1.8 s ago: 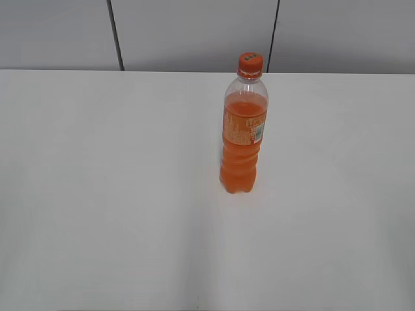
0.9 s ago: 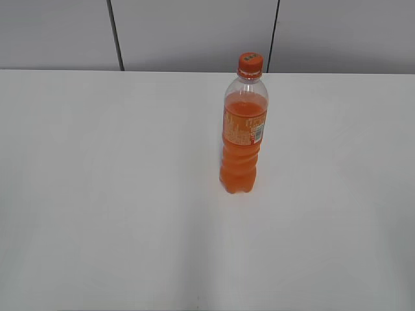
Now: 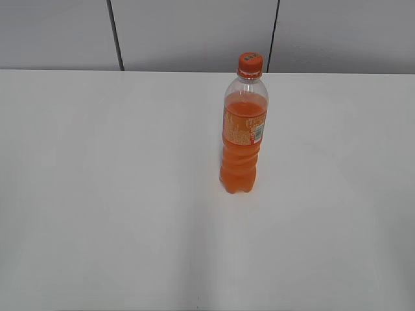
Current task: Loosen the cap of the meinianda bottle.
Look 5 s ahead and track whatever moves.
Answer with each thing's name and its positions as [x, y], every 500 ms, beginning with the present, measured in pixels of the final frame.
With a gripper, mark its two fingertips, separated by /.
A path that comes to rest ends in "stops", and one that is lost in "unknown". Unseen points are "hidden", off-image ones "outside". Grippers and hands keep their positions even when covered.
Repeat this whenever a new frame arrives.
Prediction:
robot's left gripper: outside outside outside outside outside outside outside [28, 70]/[57, 83] [111, 103]/[126, 122] [166, 125]/[178, 146] [211, 137]/[225, 160]

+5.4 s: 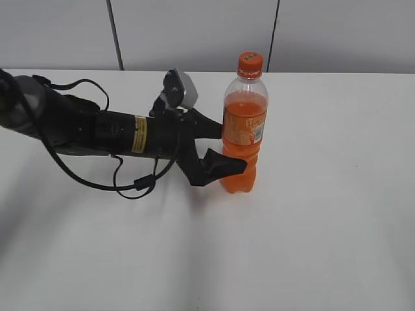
robot's left gripper: [232, 135]/[246, 157] [238, 132]/[253, 153] [240, 135]/[251, 150] stops
robot's right gripper: outside outside outside outside outside outside outside [300, 37]/[323, 33] [253, 32]/[277, 30] [243, 43]/[269, 41] [238, 55]/[267, 53]

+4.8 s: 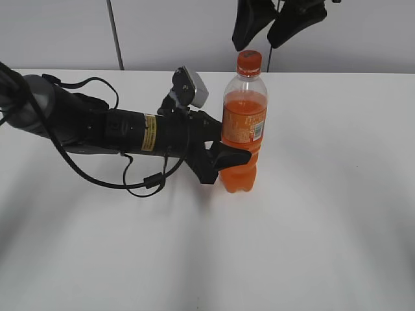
robot's right gripper: [239, 47]/[268, 45] [237, 65]/[265, 63] [241, 65]/[257, 63] [252, 70]/[251, 55] [251, 53]/[246, 38] [245, 50]/[261, 37] [239, 58]/[270, 49] [241, 67]/[262, 61] [240, 67]/[261, 62] [240, 73]/[256, 68] [245, 77]/[247, 63]

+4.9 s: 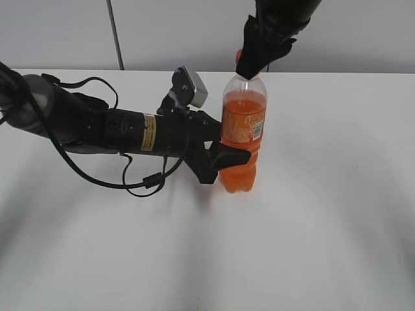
orange bottle cap: [248, 60] [244, 59] [248, 48] [260, 30] [294, 3] hidden hidden hidden [384, 158] [378, 168] [375, 170]
robot's right gripper: [243, 76]/[248, 64] [247, 78]/[242, 62] [241, 77]/[233, 61] [252, 69]/[243, 53] [290, 22]/[295, 6] [398, 8]/outside outside [384, 145]/[399, 144] [371, 167]/[386, 166] [370, 173]/[384, 172] [363, 174]/[391, 171]

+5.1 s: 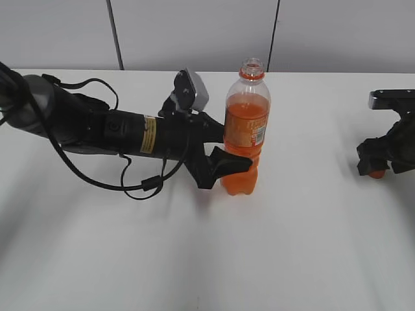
robot's left gripper: [242, 138]/[253, 156] [229, 133]/[242, 155] [215, 162]/[218, 190] [153, 106]/[166, 126] [77, 79]/[102, 90] [35, 101]/[62, 111] [21, 105]/[51, 113] outside/[24, 117] outside outside outside
robot's right gripper: [363, 174]/[391, 171] [365, 171]/[394, 168] [374, 151]/[404, 148] [383, 127]/outside [385, 122]/outside [404, 111]/outside outside outside outside outside outside

